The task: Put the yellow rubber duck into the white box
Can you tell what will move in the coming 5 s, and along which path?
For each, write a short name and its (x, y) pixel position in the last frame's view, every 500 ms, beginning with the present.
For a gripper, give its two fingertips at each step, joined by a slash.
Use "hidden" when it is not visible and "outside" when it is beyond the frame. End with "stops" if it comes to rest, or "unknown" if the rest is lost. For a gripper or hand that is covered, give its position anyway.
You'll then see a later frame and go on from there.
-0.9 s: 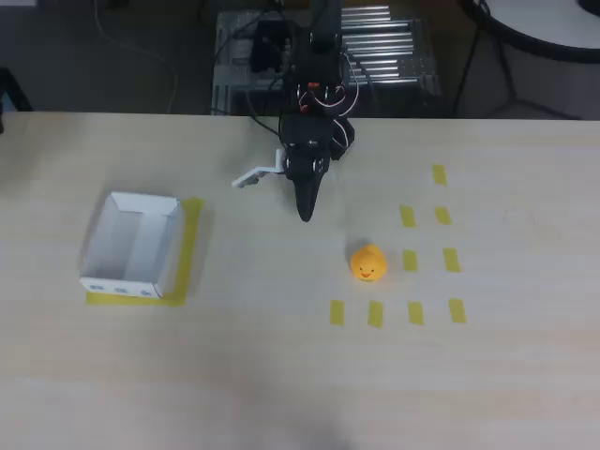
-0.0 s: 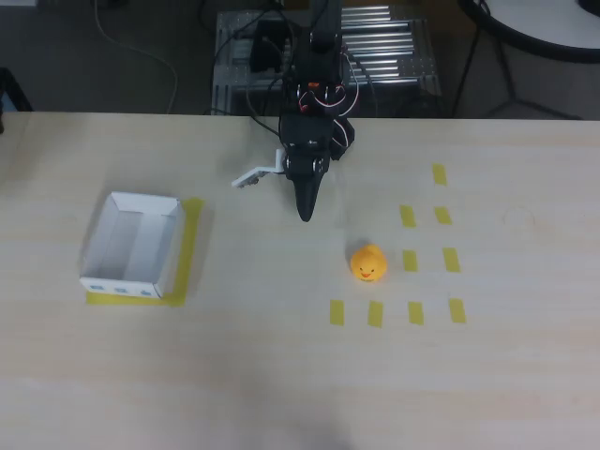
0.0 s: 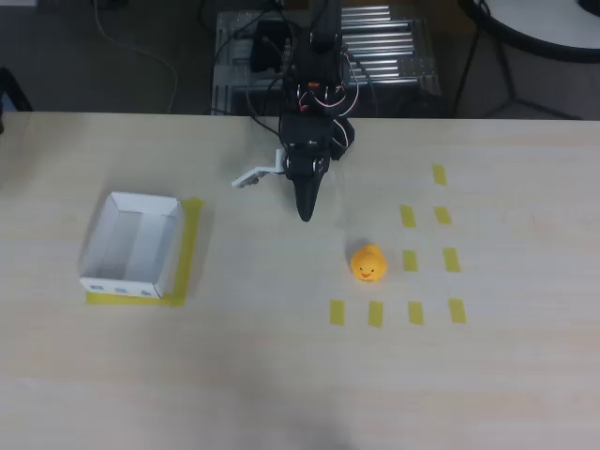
yellow rubber duck: (368, 263) (368, 263) (368, 263) (368, 263) (368, 263) (368, 263) (368, 262) (306, 210) (231, 200) (157, 218) (132, 233)
gripper: (307, 222)/(307, 222) (307, 222)/(307, 222) (307, 222)/(307, 222) (307, 222)/(307, 222) (311, 216)/(313, 223) (348, 240)/(384, 271) (358, 258)/(372, 271) (342, 247)/(346, 253) (171, 171)/(165, 171) (137, 216)/(129, 219) (129, 225)/(113, 235)

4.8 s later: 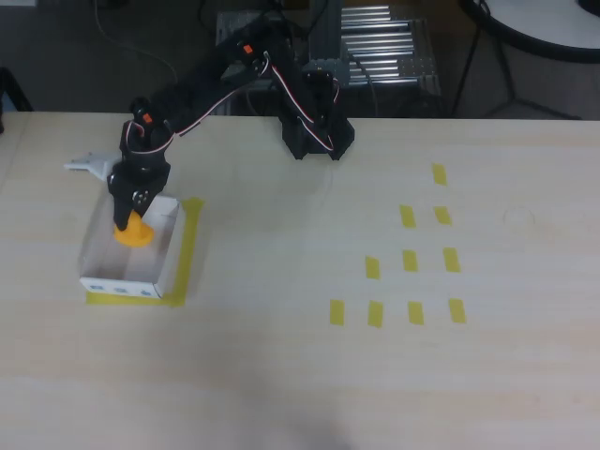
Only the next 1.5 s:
yellow rubber duck: (133, 230) (130, 239) (128, 245) (128, 245)
gripper: (133, 223)/(125, 228) (131, 227)/(116, 236) (274, 133)/(274, 133) (319, 219)/(319, 219)

